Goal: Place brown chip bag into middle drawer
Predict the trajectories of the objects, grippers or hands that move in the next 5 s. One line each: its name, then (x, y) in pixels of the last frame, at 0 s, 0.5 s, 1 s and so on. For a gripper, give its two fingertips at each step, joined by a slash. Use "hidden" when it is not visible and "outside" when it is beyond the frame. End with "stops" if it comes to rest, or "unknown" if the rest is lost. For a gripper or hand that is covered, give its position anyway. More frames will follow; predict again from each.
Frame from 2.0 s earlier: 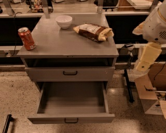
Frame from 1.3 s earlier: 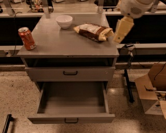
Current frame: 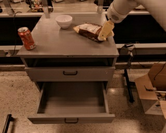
brown chip bag: (93, 32) (93, 32) (93, 32) (92, 32) (92, 32) (91, 31) (91, 30) (94, 31) (93, 33) (93, 39) (92, 53)
robot gripper with yellow fingers: (101, 39)/(108, 16) (98, 41)/(105, 20) (96, 43)/(103, 23) (94, 43)/(100, 28) (95, 37)/(98, 30) (96, 30)/(98, 26) (99, 21)/(101, 16) (101, 19)/(102, 15) (99, 20)/(100, 15) (98, 25)/(100, 19) (98, 37)/(99, 32)

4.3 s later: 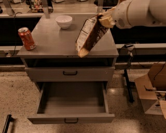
brown chip bag: (93, 34) (92, 49) (92, 63) (93, 76) (93, 84) (92, 89) (90, 92) (84, 88) (85, 90) (81, 96) (78, 97)
robot gripper with yellow fingers: (99, 20)/(100, 15) (98, 33)/(99, 28) (97, 46)/(99, 40) (100, 64)/(102, 59) (100, 76)/(102, 72) (98, 82)/(100, 79) (95, 86)/(97, 82) (91, 85)/(93, 83) (91, 88)/(92, 87) (85, 93)/(87, 92) (82, 95)/(83, 94)

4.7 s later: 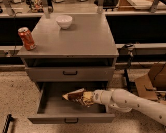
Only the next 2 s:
brown chip bag: (79, 97) (77, 97) (77, 99) (79, 101) (80, 103)
robot gripper with yellow fingers: (83, 95)/(85, 93) (81, 95)/(82, 94) (78, 96)/(82, 96) (76, 96)/(82, 99) (73, 96)/(83, 102)

